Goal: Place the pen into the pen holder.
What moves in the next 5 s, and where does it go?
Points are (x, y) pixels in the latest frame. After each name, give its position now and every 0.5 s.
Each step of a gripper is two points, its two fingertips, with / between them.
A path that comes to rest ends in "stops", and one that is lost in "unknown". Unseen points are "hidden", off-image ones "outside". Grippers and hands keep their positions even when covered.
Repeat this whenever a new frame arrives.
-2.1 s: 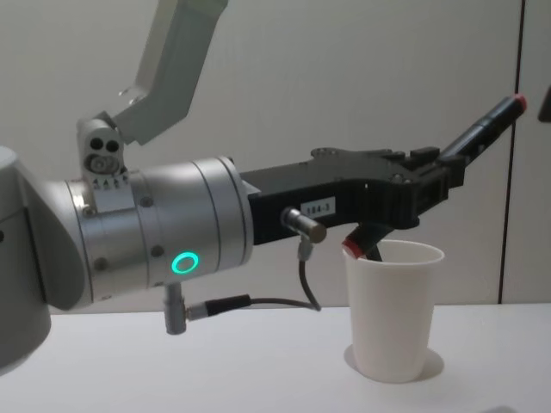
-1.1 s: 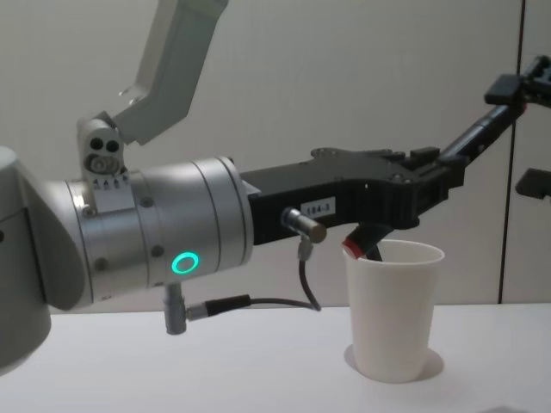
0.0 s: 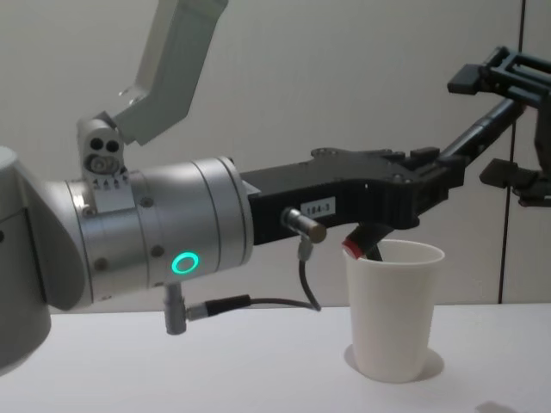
black marker with red ends: (436, 176) (436, 176) (436, 176) (436, 176) (436, 176) (436, 176) (434, 175) (441, 181) (443, 179) (452, 170) (463, 149)
left gripper: (460, 169)/(434, 159) (460, 169)/(434, 159) (460, 169)/(434, 159) (460, 169)/(434, 159) (460, 169)/(434, 159) (460, 169)/(434, 159) (461, 171)/(435, 161) (466, 172)/(429, 159) (489, 178)/(415, 156) (499, 182)/(404, 154) (500, 182)/(404, 154)
right gripper: (454, 81)/(485, 174) (445, 88)/(479, 178) (433, 99)/(469, 186) (423, 101)/(459, 187) (424, 112)/(458, 179) (427, 125)/(457, 170) (432, 133)/(453, 164) (435, 135)/(453, 164) (435, 134)/(454, 163) (444, 125)/(463, 151) (455, 103)/(472, 117)

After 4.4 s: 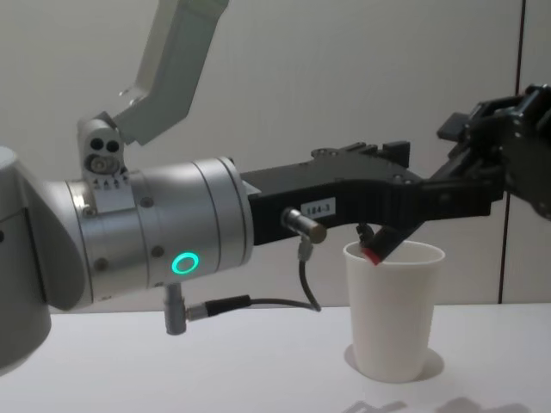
black marker with red ends: (449, 175) (461, 154) (473, 132) (453, 136) (435, 147) (431, 166) (426, 246) (410, 285) (406, 290) stops
right gripper: (442, 129)/(461, 157) (453, 108)/(470, 123) (464, 86)/(480, 89) (439, 93)/(455, 95) (418, 108)/(434, 109) (411, 130)/(429, 130) (410, 160)/(425, 156) (395, 174)/(428, 167) (389, 162)/(440, 159) (387, 146)/(454, 146) (418, 121)/(488, 127)

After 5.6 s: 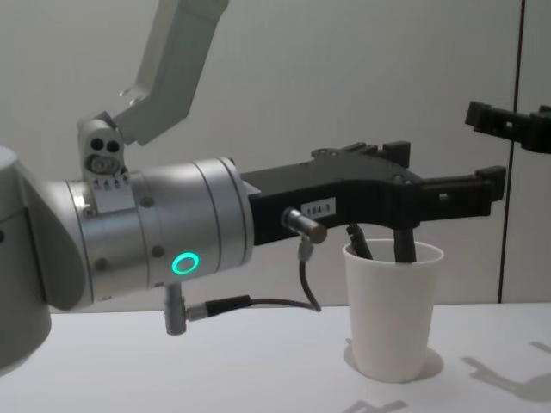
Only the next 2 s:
left gripper: (500, 182)/(404, 154) (448, 192)/(359, 164) (377, 202)/(295, 175) (312, 208)/(231, 182) (280, 210)/(200, 183)
right gripper: (470, 114)/(543, 117) (469, 157)/(545, 154) (472, 209)/(549, 200) (474, 226)/(549, 215) (474, 226)/(549, 215)

